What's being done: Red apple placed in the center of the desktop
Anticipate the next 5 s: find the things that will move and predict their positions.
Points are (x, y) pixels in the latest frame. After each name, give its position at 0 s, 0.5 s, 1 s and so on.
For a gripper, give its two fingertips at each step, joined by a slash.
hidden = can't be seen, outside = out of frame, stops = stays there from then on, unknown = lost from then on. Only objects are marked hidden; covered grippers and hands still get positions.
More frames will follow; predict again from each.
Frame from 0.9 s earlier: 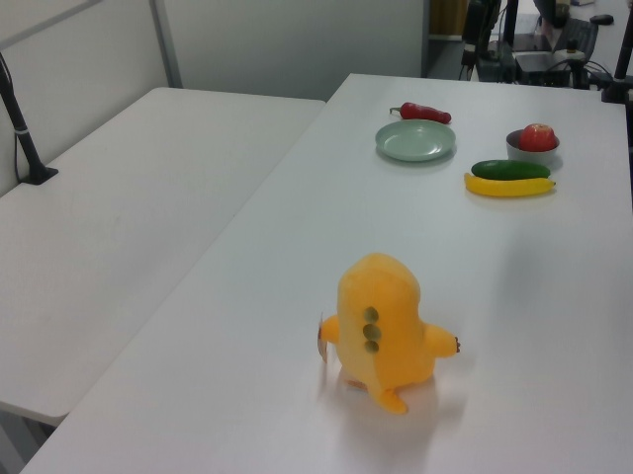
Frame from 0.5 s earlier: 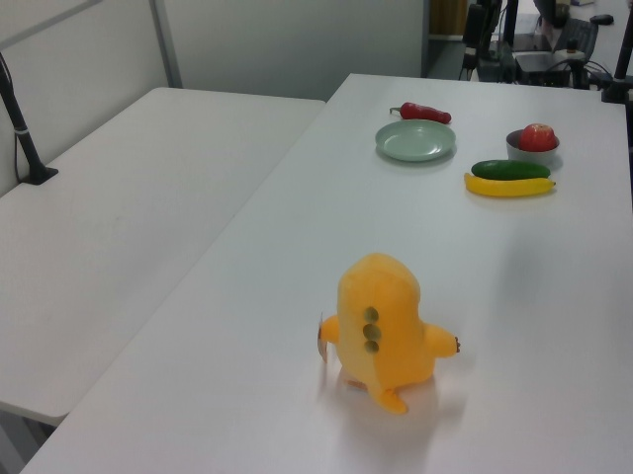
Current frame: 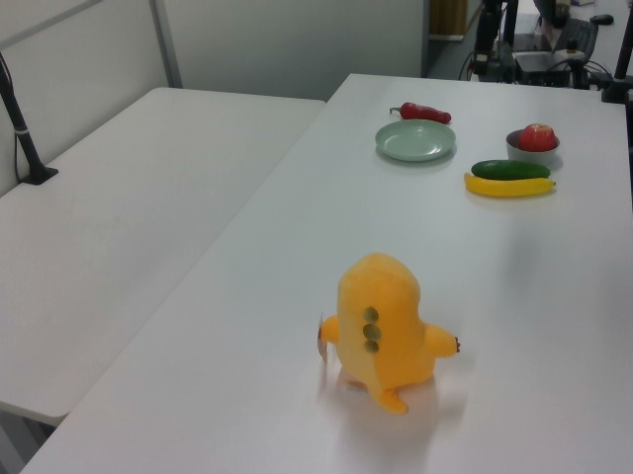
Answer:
red apple: (537, 140) (537, 140) (537, 140) (537, 140) (537, 140) (537, 140) (533, 126) (523, 112) (496, 96) (470, 132) (440, 193)
gripper: (485, 59)/(480, 74) (512, 65)/(518, 80) (527, 93)/(532, 110) (536, 112)/(542, 131) (541, 124)/(547, 142) (538, 130)/(544, 145) (537, 128)/(543, 142) (527, 87)/(535, 100) (498, 71)/(507, 83) (470, 119)/(477, 133) (442, 179)/(444, 196)

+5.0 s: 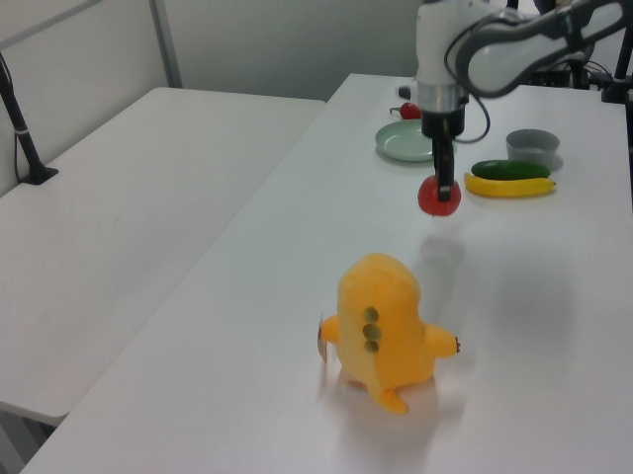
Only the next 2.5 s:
red apple: (439, 196) (434, 217) (435, 225) stops
gripper: (441, 181)/(444, 199) (436, 204)/(438, 223) (432, 191)/(432, 216) (433, 135)/(429, 158) (483, 57)/(476, 75) (471, 63)/(460, 78)

